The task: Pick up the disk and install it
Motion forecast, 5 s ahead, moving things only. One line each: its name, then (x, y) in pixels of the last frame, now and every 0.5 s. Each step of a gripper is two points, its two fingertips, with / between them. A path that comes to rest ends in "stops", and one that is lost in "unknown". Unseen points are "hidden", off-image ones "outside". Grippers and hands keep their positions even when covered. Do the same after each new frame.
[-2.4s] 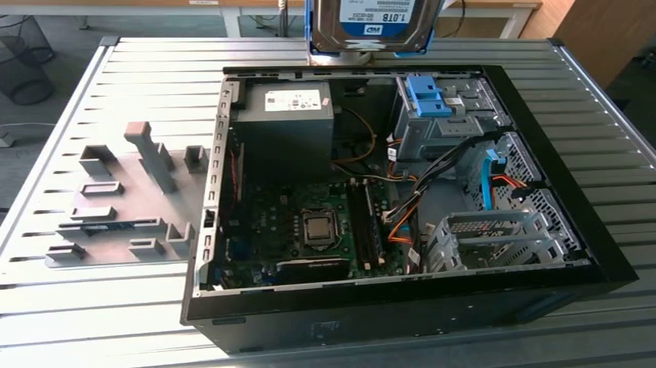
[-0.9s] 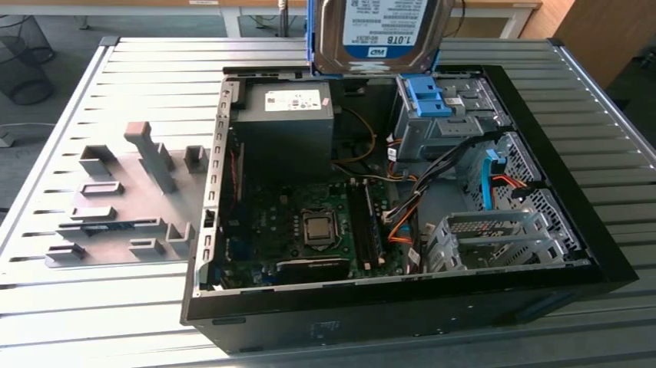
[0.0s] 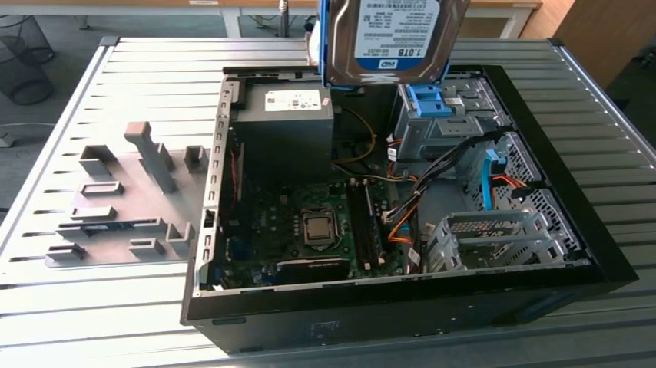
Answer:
hard disk in blue caddy: (393, 25) (407, 32) (422, 39) (437, 47) (447, 53) (457, 61) (464, 73) (478, 81) (496, 87) (505, 98) (513, 109)
gripper: outside outside outside outside outside/(426, 2) outside/(431, 17) (424, 10)/(435, 33) (438, 21)/(450, 46) (455, 27)/(468, 52) (462, 42)/(475, 68) (471, 61)/(485, 89)

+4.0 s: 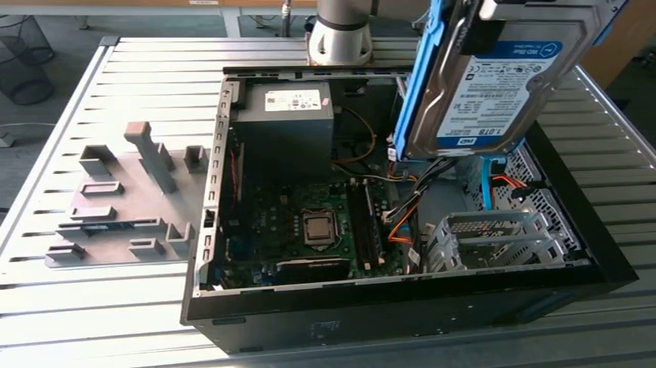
hard disk in blue caddy: (496, 87) (505, 98) (513, 109) (522, 119) (527, 127) (532, 134) (537, 141) (540, 148) (541, 150) (544, 154) (547, 158)
gripper: (455, 27)/(468, 52) (462, 42)/(475, 68) (471, 61)/(485, 89) (483, 74)/(498, 102) (495, 86)/(511, 114) (503, 95)/(518, 122) (509, 103)/(524, 130) (515, 111)/(530, 138) (515, 114)/(530, 140) (518, 115)/(533, 142) (521, 122)/(536, 148)

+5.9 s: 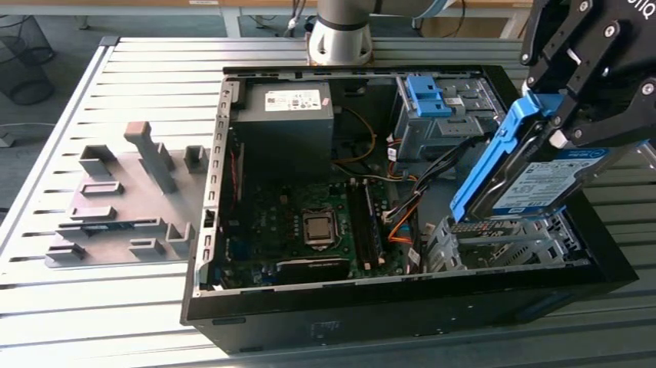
hard disk in blue caddy: (544, 166) (544, 168) (543, 170) (542, 172) (540, 174) (539, 177) (537, 179) stops
gripper: (520, 129)/(534, 156) (519, 133)/(533, 160) (521, 137)/(535, 164) (521, 138)/(534, 164) (519, 140)/(533, 166) (517, 145)/(530, 171) (518, 147)/(531, 173) stops

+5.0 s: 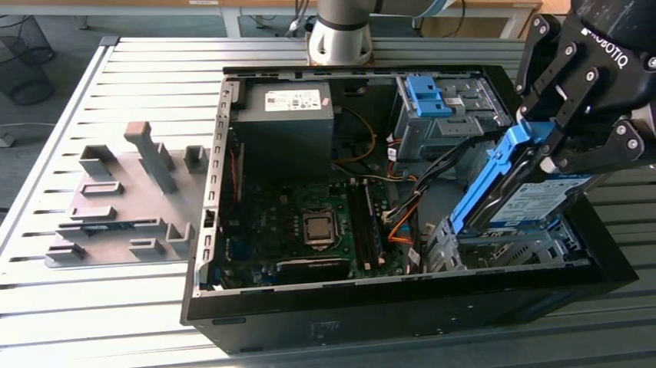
gripper: (515, 151)/(528, 177) (515, 152)/(527, 177) (514, 152)/(527, 178) (514, 152)/(526, 178) (513, 151)/(525, 177) (513, 152)/(525, 177) (512, 153)/(524, 178) (510, 155)/(522, 181) (508, 158)/(520, 183) stops

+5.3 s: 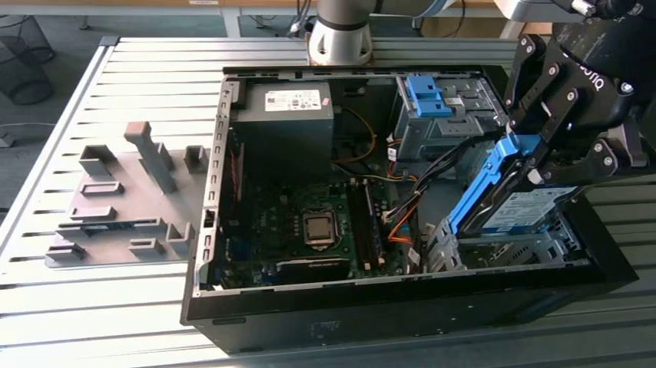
hard disk in blue caddy: (525, 190) (525, 190) (509, 208) (484, 238) stops
gripper: (506, 162)/(517, 186) (506, 162)/(517, 187) (503, 160)/(518, 191) (499, 166)/(513, 196) (497, 175)/(507, 199) (497, 191)/(498, 194) (493, 198)/(493, 198) (490, 202)/(490, 202) stops

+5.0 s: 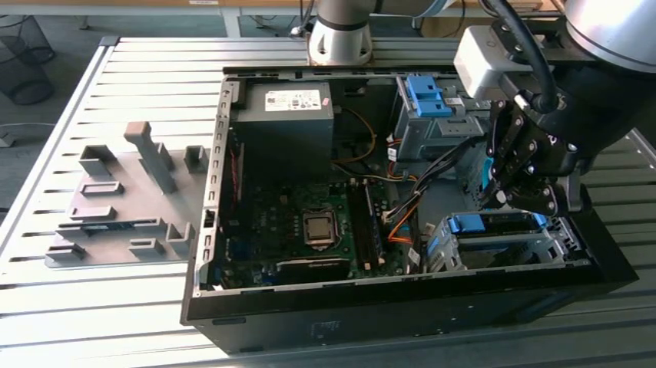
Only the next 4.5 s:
gripper: (490, 203)/(490, 203) (497, 202)/(497, 203) (512, 201)/(513, 202) (528, 200)/(529, 201) (533, 200)/(534, 200) (532, 199)/(532, 199) (529, 199)/(529, 199) (522, 190)/(525, 195) (516, 183)/(521, 193) (513, 184)/(519, 194)

